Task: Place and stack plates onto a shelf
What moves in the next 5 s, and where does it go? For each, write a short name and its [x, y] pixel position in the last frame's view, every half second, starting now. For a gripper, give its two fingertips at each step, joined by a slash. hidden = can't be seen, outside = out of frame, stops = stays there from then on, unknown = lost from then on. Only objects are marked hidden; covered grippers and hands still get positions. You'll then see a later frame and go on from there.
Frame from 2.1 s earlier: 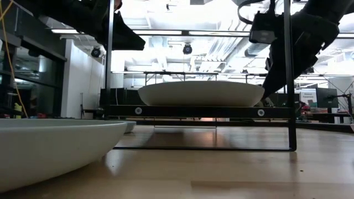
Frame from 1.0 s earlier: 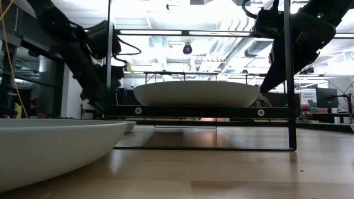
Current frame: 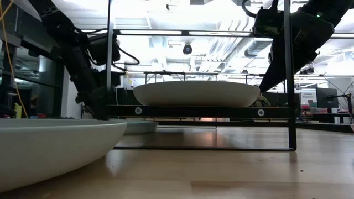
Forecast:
pale green plate: [116, 127] [115, 89] [129, 56] [164, 56] [185, 72] [192, 85] [195, 90] stops
robot's left gripper: [106, 124]/[106, 124] [97, 86]/[97, 86] [119, 54]/[119, 54] [152, 61]/[152, 61] [173, 71]/[173, 71] [177, 71]/[178, 70] [160, 49]/[162, 48] [147, 35]/[148, 31] stops
robot's right gripper: [261, 90]/[261, 90] [260, 90]/[260, 90] [257, 89]/[257, 89] [248, 87]/[248, 87] [246, 86]/[246, 86] [246, 85]/[246, 85] [260, 88]/[260, 88] [318, 93]/[317, 94] outside outside outside

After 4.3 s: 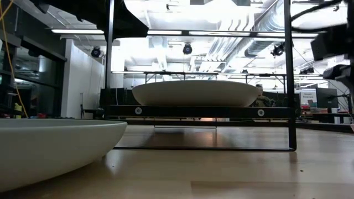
pink plate: hidden hidden [346, 113] [320, 96] [275, 69] [216, 62] [197, 79] [196, 83] hidden hidden hidden
robot's right gripper: outside outside outside [340, 80]/[340, 80] [288, 59]/[288, 59] [235, 58]/[235, 58] [217, 76]/[217, 76] [211, 71]/[214, 74] [206, 67]/[213, 72] [231, 62]/[236, 64] [256, 47]/[261, 49]

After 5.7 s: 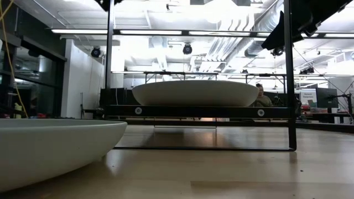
large white plate: [196, 94] [196, 94] [197, 94] [200, 94] [202, 94] [203, 94] stops
pale green plate: [195, 90] [195, 90] [197, 90] [200, 90] [201, 90] [202, 90] stops
pale grey-green plate: [44, 149] [44, 149] [44, 149] [44, 149] [46, 149] [49, 149] [49, 149] [45, 131] [22, 26] [70, 13] [136, 28]
black metal shelf: [200, 83] [200, 83] [202, 83] [206, 83] [209, 83] [211, 83] stops
robot's left gripper: [121, 1]/outside [68, 35]/[28, 18] [70, 73]/[43, 64] [53, 108]/[29, 104] [50, 117]/[25, 116] [64, 115]/[44, 116] [55, 132]/[32, 137] [51, 120]/[50, 120] [24, 30]/[23, 30] outside outside
robot's right gripper: [263, 47]/[267, 48] [263, 47]/[268, 49] [264, 48]/[268, 50] [264, 48]/[268, 50] [264, 48]/[268, 50] [264, 48]/[268, 50] [264, 48]/[268, 50] [264, 48]/[268, 50] [263, 51]/[268, 53] [263, 54]/[267, 55] [263, 54]/[267, 56]

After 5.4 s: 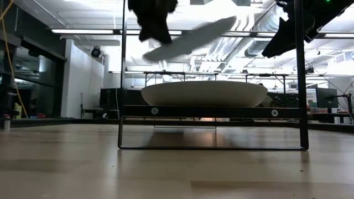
pale grey-green plate: [190, 39] [196, 56] [202, 73] [204, 80] stops
robot's left gripper: [171, 46]/[171, 46] [180, 69]/[180, 69] [186, 78]/[187, 76] [180, 59]/[181, 54] [159, 23]/[156, 16] [112, 37]/[109, 34] [92, 50]/[92, 50] [87, 42]/[87, 42] [86, 40]/[86, 40] [89, 42]/[89, 42] [89, 42]/[89, 42]
robot's right gripper: [263, 54]/[267, 56] [263, 54]/[267, 56] [263, 54]/[267, 56] [264, 55]/[268, 56] [263, 55]/[267, 55] [260, 52]/[264, 53] [265, 51]/[268, 53] [284, 75]/[285, 76] [255, 62]/[255, 62] [269, 70]/[269, 70] [269, 78]/[269, 78]

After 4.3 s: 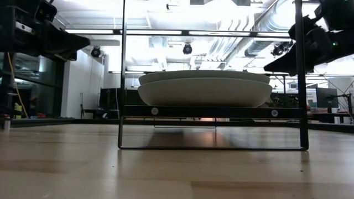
robot's left gripper: [89, 42]/[89, 42] [89, 42]/[89, 42] [85, 48]/[85, 48] [84, 40]/[84, 40] stops
robot's right gripper: [265, 68]/[265, 68] [270, 72]/[270, 72] [269, 79]/[269, 79] [271, 61]/[271, 61] [272, 53]/[272, 53] stops

